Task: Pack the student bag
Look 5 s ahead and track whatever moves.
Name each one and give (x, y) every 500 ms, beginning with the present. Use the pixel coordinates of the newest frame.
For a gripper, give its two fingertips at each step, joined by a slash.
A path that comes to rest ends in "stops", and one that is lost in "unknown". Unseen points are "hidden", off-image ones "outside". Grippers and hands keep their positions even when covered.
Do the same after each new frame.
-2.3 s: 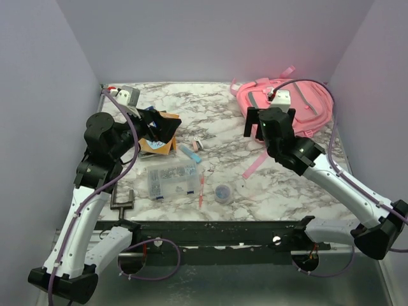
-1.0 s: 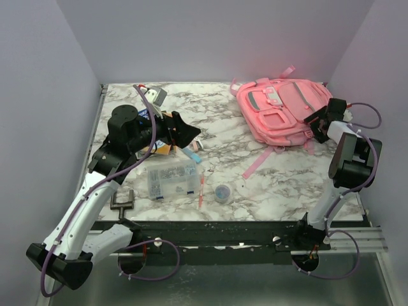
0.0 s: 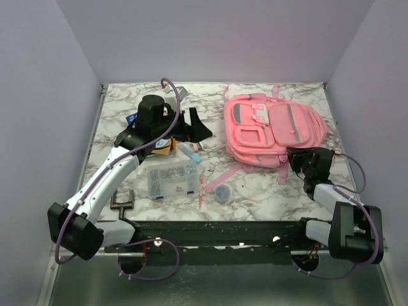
pink backpack: (273, 131) (270, 131) (268, 131) (269, 131) (275, 130) (280, 130) (275, 129) (255, 128) (236, 128) (235, 128) (240, 129)
robot's left gripper: (197, 131)/(212, 133) (218, 150)/(233, 147) (231, 158)/(246, 151) (242, 156)/(257, 148) (245, 133)/(258, 125) (236, 130)/(250, 123) (227, 131)/(244, 133) (220, 142)/(238, 150) (216, 142)/(235, 150) (213, 143)/(232, 149) (201, 143)/(219, 141)
robot's right gripper: (287, 148)/(288, 154) (287, 136)/(296, 147) (299, 112)/(309, 122) (294, 131)/(299, 137) (279, 156)/(280, 158) (277, 142)/(287, 151) (311, 134)/(321, 147) (299, 144)/(301, 147) (250, 141)/(257, 147) (262, 132)/(270, 137) (263, 137)/(269, 145)

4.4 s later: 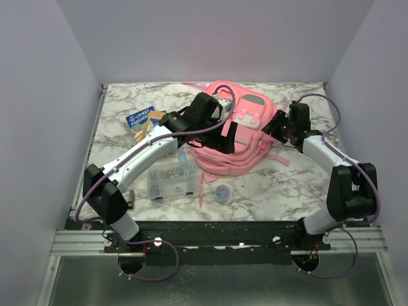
pink backpack: (235, 128) (239, 129) (250, 129) (254, 130) (256, 130) (257, 133) (260, 136) stops
robot's left gripper: (215, 143)/(233, 151) (199, 141)/(218, 140) (213, 150)/(230, 147) (217, 148)/(233, 144) (219, 149)/(235, 144) (219, 150)/(234, 145) (219, 150)/(234, 146) (219, 151)/(235, 146) (220, 151)/(235, 145) (222, 152)/(237, 146) (226, 153)/(242, 148)
robot's right gripper: (262, 130)/(270, 134) (261, 135)/(269, 142) (278, 143)/(282, 151) (273, 138)/(287, 147) (267, 130)/(276, 139) (265, 140)/(271, 147) (266, 149)/(275, 156) (263, 159)/(272, 165) (259, 165)/(268, 168) (261, 169)/(262, 169) (244, 164)/(250, 168)

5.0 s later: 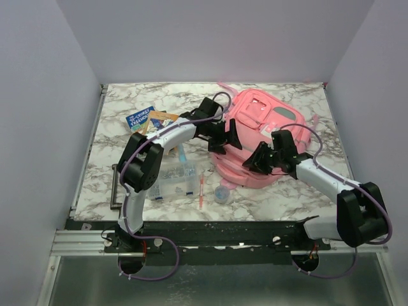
robot's left gripper: (226, 153)/(241, 148) (234, 150)/(247, 151) (241, 160)/(253, 166) (241, 160)/(252, 166) (245, 164)/(253, 169) (239, 158)/(239, 158) (227, 144)/(227, 144) (234, 152)/(234, 152) (237, 155)/(237, 155) (233, 147)/(233, 147) (216, 141)/(226, 141)
robot's right gripper: (244, 164)/(250, 168) (256, 156)/(266, 166) (262, 157)/(268, 166) (263, 163)/(263, 164) (263, 162)/(264, 163) (271, 159)/(272, 159) (278, 147)/(282, 151) (264, 151)/(269, 162) (263, 158)/(263, 158) (264, 155)/(264, 155) (260, 144)/(261, 149)

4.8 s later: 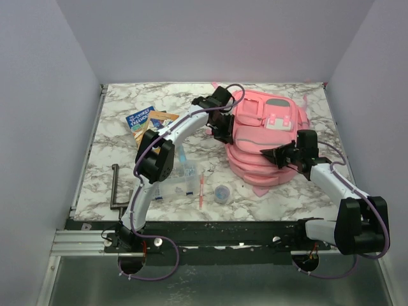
small round clear jar of clips: (222, 194) (222, 194) (222, 194) hidden hidden hidden hidden hidden hidden (293, 140) (293, 139)
robot's left gripper: (227, 143)/(231, 143) (205, 127)/(224, 130) (198, 121)/(218, 125) (198, 121)/(219, 125) (199, 123)/(219, 127) (200, 124)/(220, 128) (201, 125)/(220, 129) (201, 128)/(220, 132) (225, 141)/(241, 156) (236, 139)/(247, 158) (239, 135)/(250, 150)
robot's right gripper: (262, 152)/(262, 153) (251, 135)/(257, 145) (211, 184)/(226, 180) (218, 200)/(238, 192) (215, 197)/(232, 188) (213, 196)/(228, 188) (217, 195)/(228, 188) (221, 173)/(235, 169) (286, 137)/(299, 143) (297, 128)/(308, 135) (291, 133)/(302, 140)

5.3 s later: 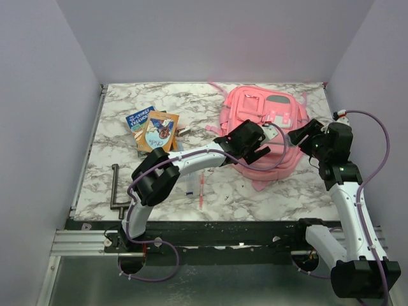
pink backpack: (265, 133) (265, 132) (265, 131) (265, 131) (266, 130) (265, 130) (261, 133) (258, 136) stops
small round clear jar of clips: (292, 140) (291, 142) (289, 150) (284, 157) (280, 158) (276, 159) (273, 154) (273, 148) hidden (263, 145) (257, 146)
robot's left gripper: (240, 135)/(252, 153) (243, 140)/(251, 150) (248, 142)/(251, 145) (251, 138)/(256, 144) (251, 135)/(257, 139) (251, 141)/(253, 143) (257, 140)/(257, 140) (260, 132)/(260, 132) stops
robot's right gripper: (291, 133)/(302, 140) (291, 136)/(301, 143) (288, 144)/(298, 151) (282, 151)/(291, 158) (279, 152)/(288, 159) (276, 153)/(285, 160) (270, 151)/(276, 160) (273, 141)/(282, 147) (256, 141)/(272, 144) (261, 138)/(277, 143) (253, 138)/(260, 140)

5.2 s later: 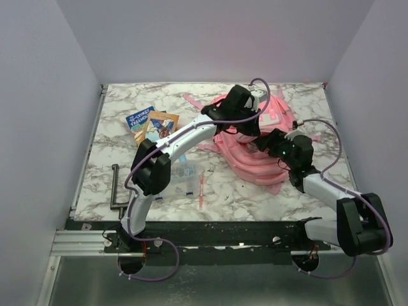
orange pen: (201, 191) (201, 191) (201, 191) (201, 191) (201, 191) (202, 191) (205, 191) (217, 179) (239, 167) (264, 163) (274, 168)
robot's left gripper: (259, 134)/(259, 134) (259, 134)/(259, 134) (257, 134)/(258, 135) (239, 117)/(250, 124) (204, 118)/(222, 128) (186, 111)/(209, 120) (183, 110)/(206, 118) (183, 110)/(207, 118) (184, 110)/(208, 118) (185, 111)/(209, 120) (189, 113)/(213, 122)
robot's right gripper: (254, 138)/(265, 142) (260, 143)/(262, 143) (260, 140)/(264, 142) (259, 153)/(268, 156) (208, 195)/(218, 195) (200, 197)/(208, 197) (205, 194)/(207, 194) (216, 186)/(216, 186) (249, 168)/(249, 168) (262, 165)/(262, 165) (273, 170)/(273, 170)

